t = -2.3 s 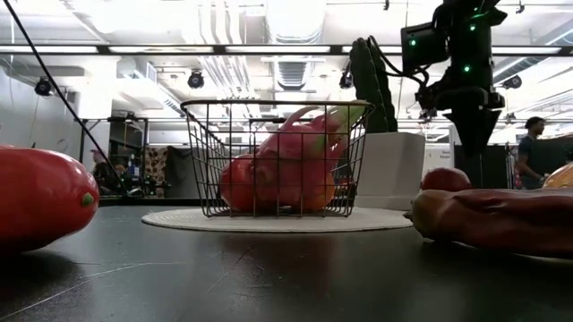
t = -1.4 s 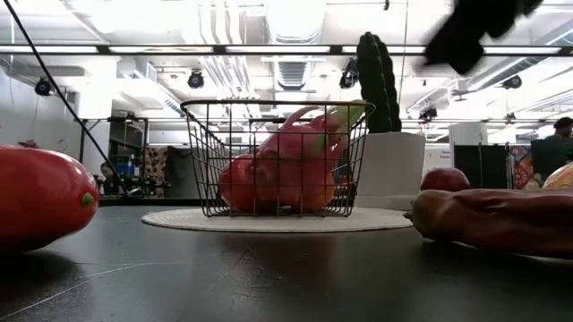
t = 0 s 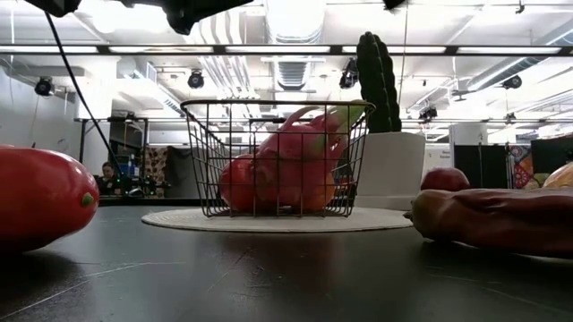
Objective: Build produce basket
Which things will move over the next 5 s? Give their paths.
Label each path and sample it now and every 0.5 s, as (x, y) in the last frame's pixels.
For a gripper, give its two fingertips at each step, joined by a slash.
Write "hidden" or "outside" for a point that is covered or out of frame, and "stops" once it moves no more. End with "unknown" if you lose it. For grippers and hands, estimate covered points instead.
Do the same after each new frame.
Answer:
right gripper: outside (417, 82)/(422, 84) (427, 87)/(431, 88) (439, 108)/(443, 110) (447, 122)/(451, 125) (440, 122)/(452, 123) (442, 138)/(459, 137) (447, 157)/(469, 157) (436, 181)/(459, 172) (436, 188)/(454, 179) (458, 177)/(469, 170)

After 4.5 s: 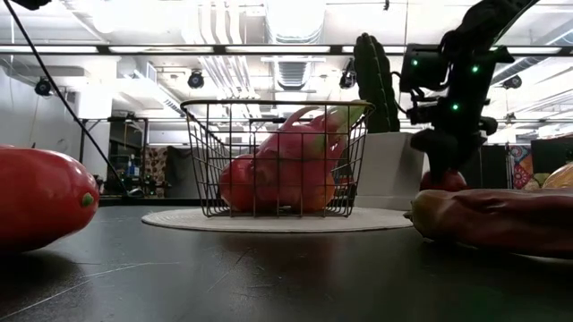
red pomegranate: (443, 186) (443, 186) (442, 185) (442, 185) (442, 185) (448, 185) (454, 185) (456, 185) (452, 186) (449, 187) (447, 188)
right gripper: (436, 188)/(454, 179) (458, 177)/(469, 170) (480, 166)/(483, 161) (445, 156)/(449, 153) (457, 172)/(465, 170) (459, 167)/(466, 165) (460, 162)/(467, 160) (459, 160)/(470, 157) (454, 160)/(476, 155) (449, 160)/(480, 154) (437, 153)/(470, 156)

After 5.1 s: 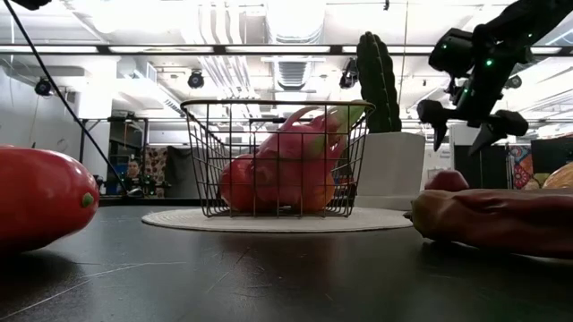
red pomegranate: (447, 188) (445, 188) (445, 188) (445, 188) (448, 188) (451, 188) (456, 175) (458, 134) (443, 73) hidden hidden
right gripper: (435, 152)/(468, 157) (426, 165)/(459, 170) (430, 163)/(464, 168) (430, 163)/(464, 168) (430, 170)/(465, 176) (433, 178)/(469, 182) (438, 167)/(473, 168) (440, 125)/(472, 125) (430, 62)/(462, 65) outside outside

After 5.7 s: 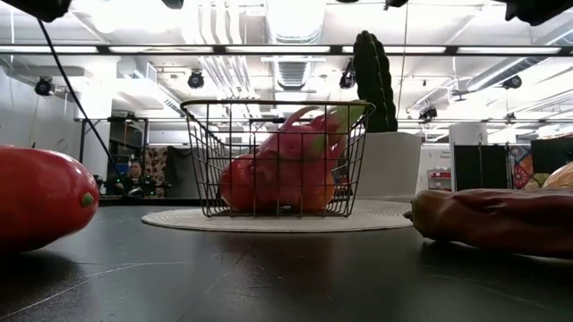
red pomegranate: hidden hidden hidden (328, 1) (313, 57) (304, 90) (304, 90) (316, 109) (326, 123) stops
pink dragon fruit: (297, 161) (297, 161) (297, 161) (297, 161) (291, 167) (287, 170) (287, 170) (279, 173) (273, 175) stops
left gripper: outside outside outside (309, 0)/(318, 0) (298, 19)/(308, 7) (292, 31)/(300, 14) (322, 46)/(329, 35) (286, 30)/(290, 22) (255, 21)/(258, 16) (254, 47)/(259, 42) (257, 52)/(261, 46)
right gripper: (338, 0)/(345, 0) (332, 0)/(340, 0) (325, 0)/(335, 0) (318, 0)/(329, 0) (325, 5)/(336, 0) (335, 16)/(333, 1) (345, 28)/(344, 8) (362, 33)/(364, 11) (399, 48)/(401, 29) (446, 102)/(448, 97) (445, 115)/(449, 116)

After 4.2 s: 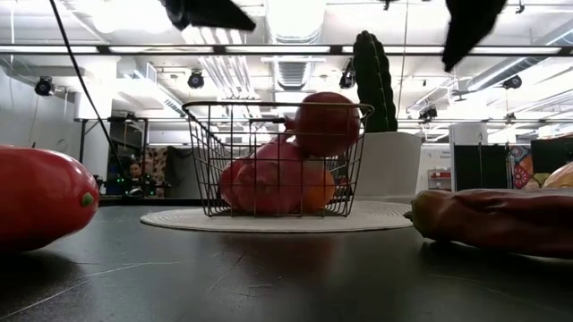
yellow potato: (569, 184) (569, 184) (569, 184) (569, 184) (569, 184) (569, 184) (568, 183) (559, 177) (467, 96) (297, 7) (275, 23)
left gripper: (252, 30)/(256, 25) (256, 58)/(261, 53) (257, 48)/(261, 42) (263, 36)/(267, 29) outside outside outside outside outside outside (257, 1)/(266, 0)
right gripper: (446, 72)/(444, 61) (447, 122)/(451, 122) (443, 111)/(448, 112) (503, 112)/(545, 80) outside outside outside (569, 157)/(571, 157) (528, 98)/(546, 89) outside (296, 31)/(289, 15)

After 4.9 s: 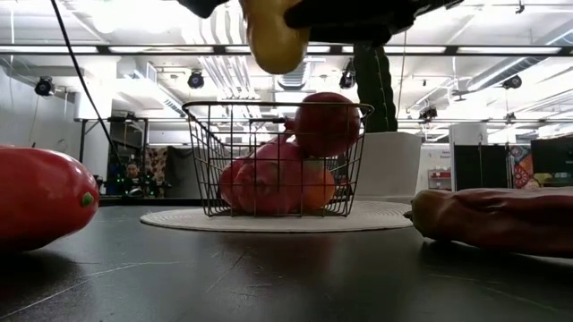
yellow potato: (276, 22) (274, 25) (271, 29) (247, 123) (247, 131) (239, 146) (238, 152) stops
yellow banana: hidden hidden hidden hidden hidden hidden hidden hidden (560, 186) (538, 115) (427, 26)
left gripper: (255, 0)/(264, 0) (263, 7)/(273, 0) (270, 13)/(281, 0) (244, 115)/(262, 112) (244, 122)/(264, 122) (242, 108)/(267, 110) (246, 76)/(267, 72) (247, 57)/(266, 51) (249, 48)/(266, 40) (259, 33)/(272, 19) outside
right gripper: (294, 34)/(285, 17) (307, 21)/(306, 9) (320, 9)/(327, 0) (349, 17)/(358, 0) (346, 34)/(345, 4) (383, 66)/(381, 39) (468, 122)/(475, 112) outside outside (500, 48)/(517, 36) outside

